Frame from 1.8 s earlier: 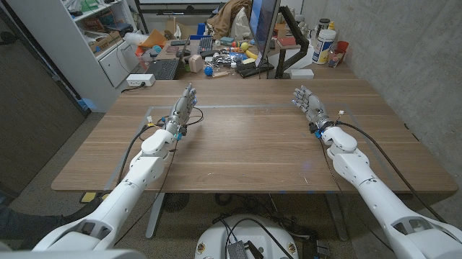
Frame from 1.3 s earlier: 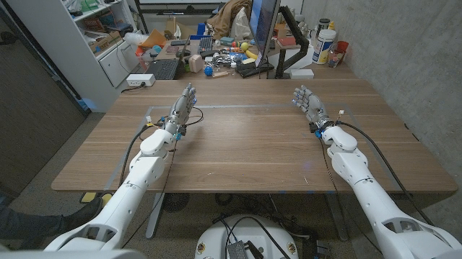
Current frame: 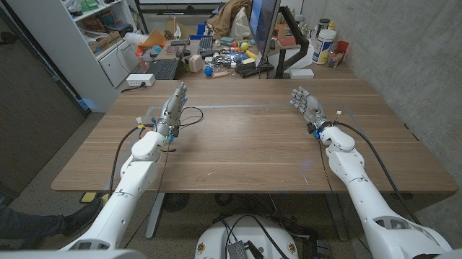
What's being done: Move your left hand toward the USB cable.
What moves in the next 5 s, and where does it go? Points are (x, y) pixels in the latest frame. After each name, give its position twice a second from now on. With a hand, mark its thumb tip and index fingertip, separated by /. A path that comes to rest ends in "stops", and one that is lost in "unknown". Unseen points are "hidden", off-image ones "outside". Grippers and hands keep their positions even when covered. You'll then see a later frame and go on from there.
left robot hand: (185, 86)/(183, 82) (181, 85)/(180, 82) (178, 84)/(178, 82) (176, 83)/(176, 81) (176, 84)/(174, 82) (176, 84)/(172, 83) (176, 85)/(170, 83) (174, 86)/(166, 84) (172, 87)/(164, 85) stops

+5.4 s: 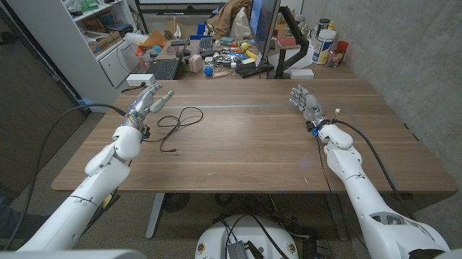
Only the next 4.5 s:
left robot hand: (173, 91)/(162, 86) (173, 93)/(162, 87) (173, 95)/(162, 89) (173, 97)/(162, 91) (174, 99)/(163, 93) (175, 101)/(164, 94) (176, 103)/(165, 97) (177, 106)/(166, 99) (178, 107)/(167, 101) (179, 109)/(168, 103)

